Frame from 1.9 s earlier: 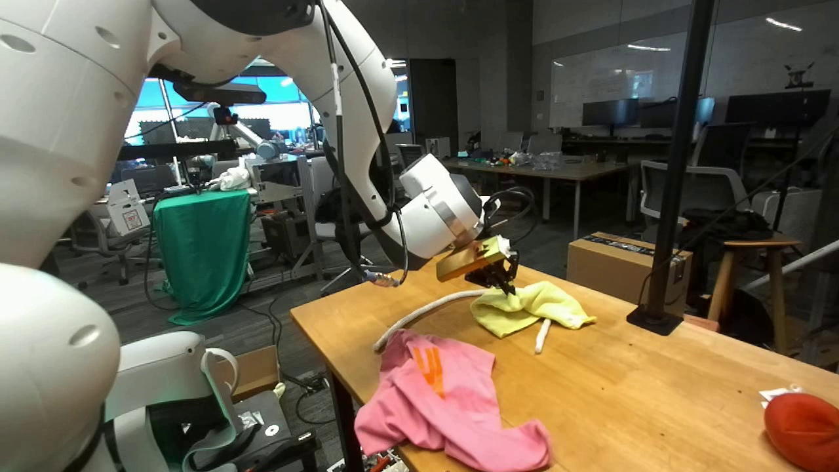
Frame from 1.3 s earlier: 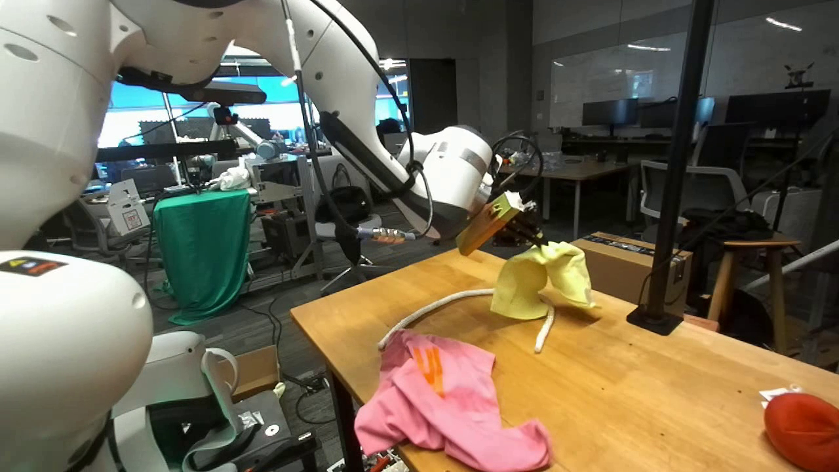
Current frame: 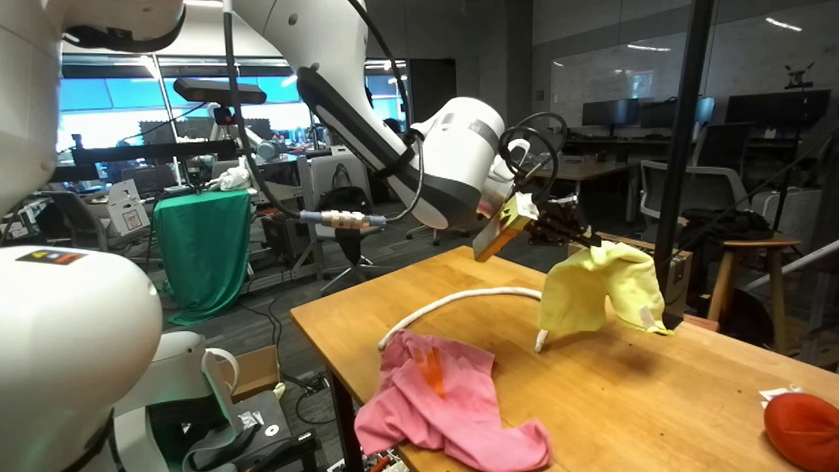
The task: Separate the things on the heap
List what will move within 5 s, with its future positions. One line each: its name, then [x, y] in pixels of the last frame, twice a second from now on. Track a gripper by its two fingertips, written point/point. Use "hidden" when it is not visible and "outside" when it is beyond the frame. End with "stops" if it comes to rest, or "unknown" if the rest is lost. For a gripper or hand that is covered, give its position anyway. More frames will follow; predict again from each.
yellow cloth: [600, 288] [595, 329] [593, 342] stops
gripper: [597, 242]/[595, 243] [593, 265]/[580, 271] [589, 281]/[552, 291] [539, 270]/[498, 281] [504, 272]/[464, 280] [520, 273]/[476, 275] [539, 272]/[492, 273] [549, 275]/[504, 275] [560, 283]/[516, 284] [564, 289]/[521, 290] [568, 299]/[525, 298]

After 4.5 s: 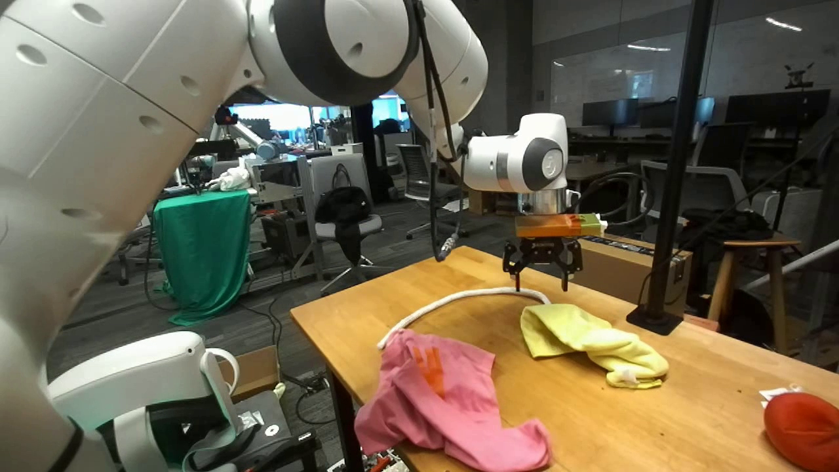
white rope: [471, 307] [471, 307] [471, 307] [471, 307] [471, 307] [471, 307] [471, 307] [473, 307] [472, 305] [465, 302] [456, 298]
gripper: [564, 290]/[521, 290] [568, 300]/[525, 299] [567, 309]/[525, 307] [565, 312]/[523, 310] [566, 321]/[524, 318] [572, 322]/[529, 319] [570, 323]/[535, 320] [563, 322]/[552, 321] [556, 320]/[551, 320] [536, 313]/[532, 312] [517, 306]/[512, 305]

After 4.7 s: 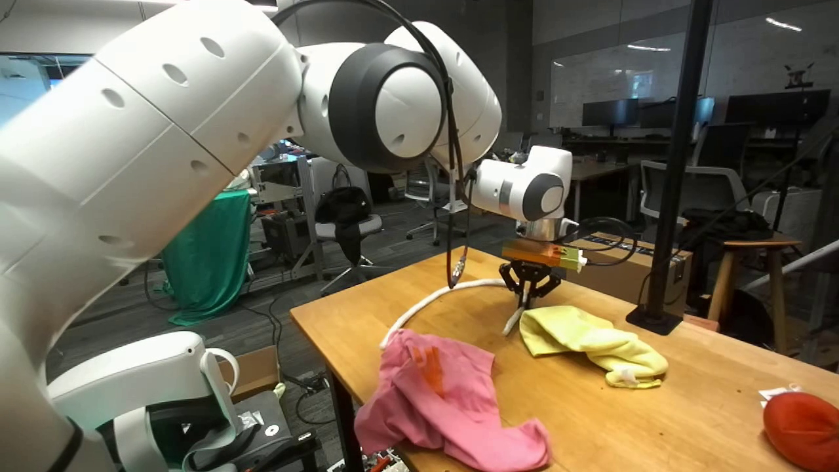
white rope: [460, 300] [453, 296] [446, 291] [440, 288] [435, 285] [435, 282] [436, 279] [443, 278] [451, 278] stops
gripper: [526, 309]/[522, 308] [507, 302]/[503, 301] [489, 293]/[485, 292] [475, 287]/[471, 286] [464, 281]/[461, 280] [462, 274]/[459, 273] [472, 267]/[470, 265] [482, 267]/[479, 265] [487, 272]/[476, 263] [480, 260]/[455, 252] [477, 221]/[446, 220]

